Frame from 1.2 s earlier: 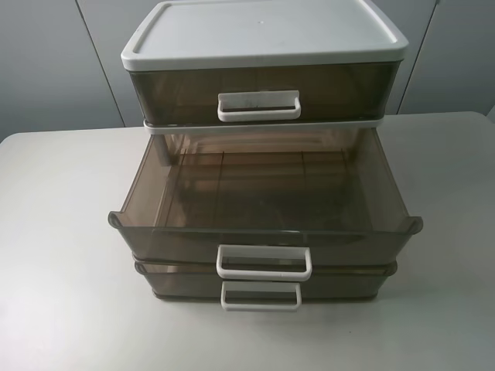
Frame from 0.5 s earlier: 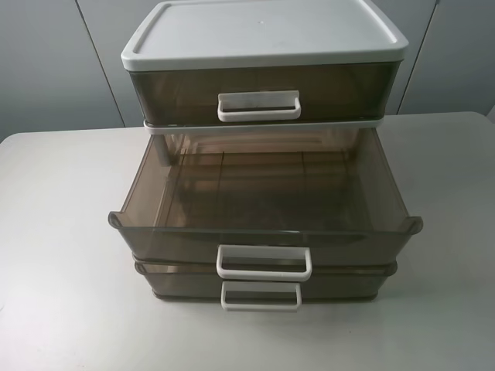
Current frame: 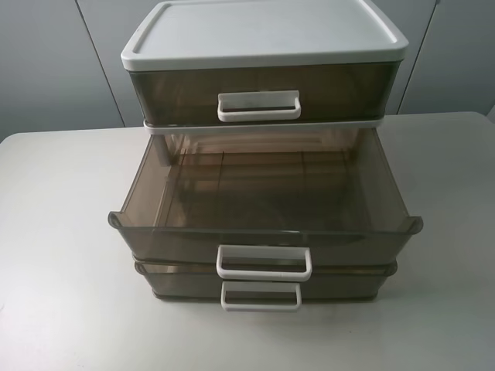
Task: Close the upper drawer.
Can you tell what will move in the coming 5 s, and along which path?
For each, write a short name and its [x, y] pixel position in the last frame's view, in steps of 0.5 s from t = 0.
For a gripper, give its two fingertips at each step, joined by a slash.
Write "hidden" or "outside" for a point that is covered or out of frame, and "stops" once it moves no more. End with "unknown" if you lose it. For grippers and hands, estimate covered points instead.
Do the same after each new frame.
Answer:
translucent brown drawer with white handle: [265, 198] [265, 198] [265, 198] [265, 198] [265, 198] [264, 196] [262, 193] [256, 182] [255, 181] [258, 173] [262, 165]
black robot gripper: outside outside [295, 173]/[253, 283] [248, 236]/[201, 348] [235, 280]/[200, 369] [237, 285]/[213, 369] [242, 282]/[225, 369] [247, 259]/[233, 340] [274, 244]/[261, 322] [281, 221]/[268, 293] [288, 197]/[276, 265]

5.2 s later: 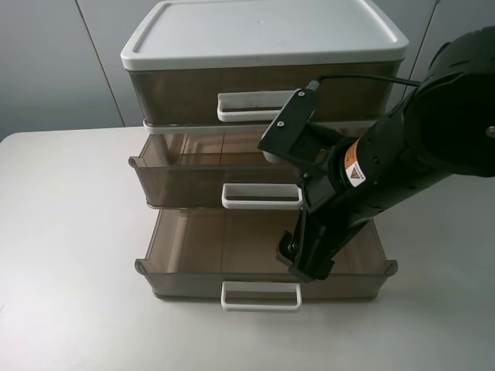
translucent brown drawer with white handle: [263, 162] [263, 162] [265, 158] [267, 152] [264, 144] stops
black robot gripper: [291, 188]/[278, 254] [268, 199]/[252, 278] [257, 197]/[242, 271] [251, 190]/[238, 253] [240, 166]/[226, 228] [242, 172]/[229, 232] [243, 180]/[224, 264] [412, 137]/[443, 258] outside outside outside

